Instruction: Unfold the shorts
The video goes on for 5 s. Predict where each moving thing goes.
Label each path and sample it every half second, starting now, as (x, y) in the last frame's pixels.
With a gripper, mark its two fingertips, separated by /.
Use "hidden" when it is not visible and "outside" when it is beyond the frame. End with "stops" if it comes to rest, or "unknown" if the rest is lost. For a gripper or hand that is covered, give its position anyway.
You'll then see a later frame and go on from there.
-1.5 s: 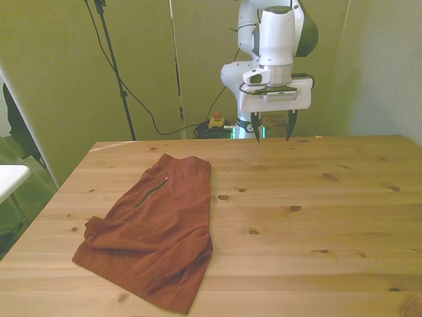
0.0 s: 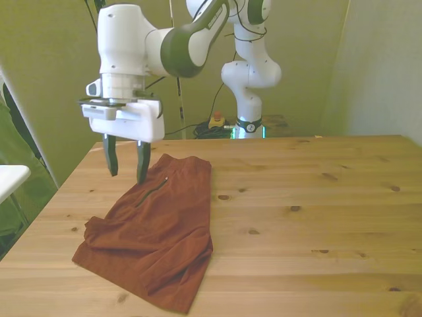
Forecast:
rust-orange shorts: (160, 232) (160, 232) (160, 232) (160, 232) (160, 232) (170, 232) (182, 232) (194, 232) stops
gripper: (113, 174)/(136, 183) (96, 205)/(113, 218) (96, 220)/(111, 233) (101, 225)/(112, 234) (105, 228)/(109, 231) (119, 208)/(119, 208) (236, 180)/(236, 180) (303, 195)/(303, 195) (314, 198)/(321, 199) (220, 158)/(240, 160) (170, 190)/(201, 190)

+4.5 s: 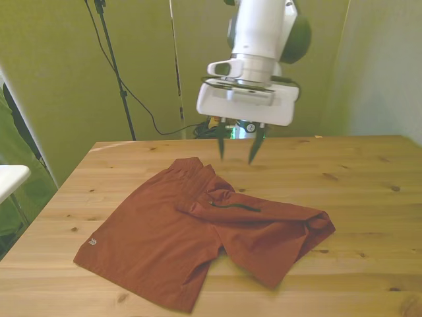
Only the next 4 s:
rust-orange shorts: (194, 235) (194, 235) (194, 235) (194, 235) (195, 235) (199, 232) (213, 219) (219, 214) (224, 210)
gripper: (220, 158)/(240, 160) (170, 190)/(201, 190) (164, 207)/(195, 204) (173, 210)/(194, 208) (173, 210)/(194, 208) (220, 182)/(220, 182) (268, 151)/(268, 151) (267, 145)/(267, 145) (276, 131)/(281, 130)

